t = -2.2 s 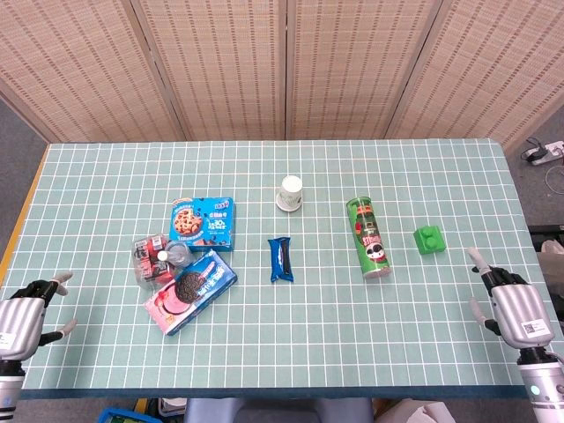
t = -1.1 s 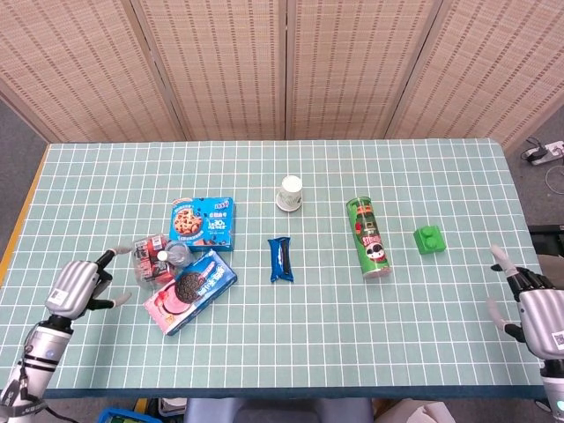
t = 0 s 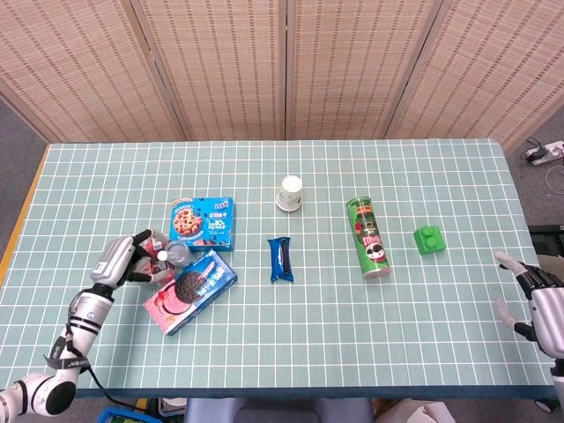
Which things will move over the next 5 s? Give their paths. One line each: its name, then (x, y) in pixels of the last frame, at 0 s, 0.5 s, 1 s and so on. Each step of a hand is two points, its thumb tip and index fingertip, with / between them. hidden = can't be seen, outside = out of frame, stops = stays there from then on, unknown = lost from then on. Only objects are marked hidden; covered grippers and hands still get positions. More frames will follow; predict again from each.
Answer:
clear test tube with white cap: (173, 257) (173, 257) (174, 257) (175, 256) (174, 257) (174, 257) (174, 255) (166, 248) (150, 246) (133, 246) (120, 246)
left robot hand: (167, 272)/(165, 239) (177, 267)/(175, 239) (184, 264)/(181, 242) (187, 262)/(184, 246) (185, 259)/(183, 248) (183, 256)/(182, 248) (184, 253)/(182, 246) (175, 244)/(173, 238) (156, 238)/(153, 233) (137, 236)/(133, 232) (124, 236)/(118, 232)

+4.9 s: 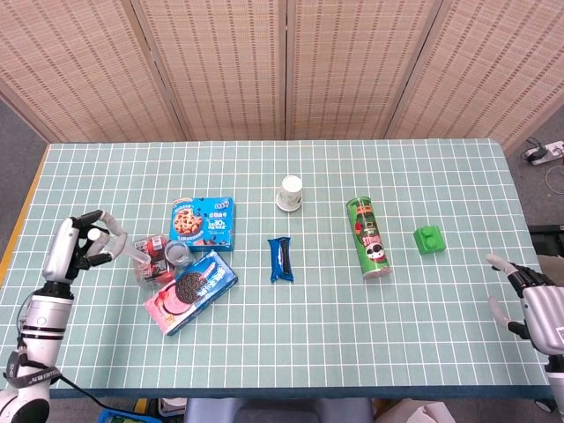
clear test tube with white cap: (122, 247) (108, 243) (113, 248) (110, 244) (117, 249) (111, 240) (132, 235) (157, 237) (162, 239) (161, 239) (166, 243)
left robot hand: (125, 235)/(119, 232) (119, 238)/(115, 235) (119, 237)/(114, 235) (120, 237)/(115, 234) (123, 238)/(118, 235) (121, 231)/(116, 229) (136, 222)/(131, 220) (162, 223)/(157, 220) (167, 224)/(162, 220) (167, 226)/(161, 223) (171, 232)/(167, 228)

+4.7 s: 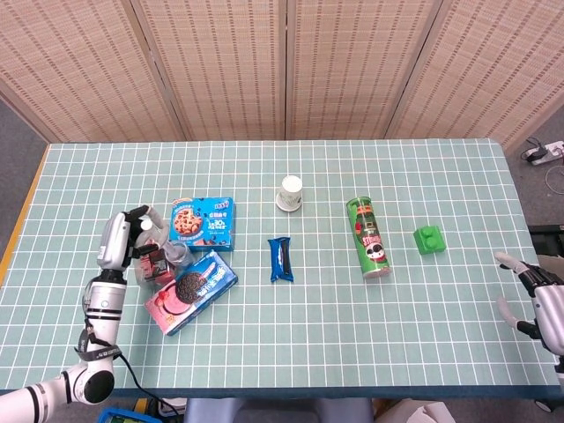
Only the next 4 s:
clear test tube with white cap: (162, 241) (168, 245) (175, 247) (176, 249) (175, 254) (171, 255) stops
left robot hand: (167, 227)/(162, 225) (174, 234)/(170, 230) (182, 240)/(178, 234) (183, 245)/(180, 238) (185, 253)/(181, 226) (170, 260)/(163, 227) (144, 275)/(138, 237) (105, 302)/(102, 262) (84, 319)/(83, 280)
right robot hand: (501, 298)/(496, 255) (501, 297)/(497, 254) (502, 297)/(497, 254) (502, 297)/(497, 254) (501, 297)/(498, 254) (499, 298)/(495, 254) (494, 299)/(490, 256) (487, 300)/(481, 258) (484, 301)/(477, 260)

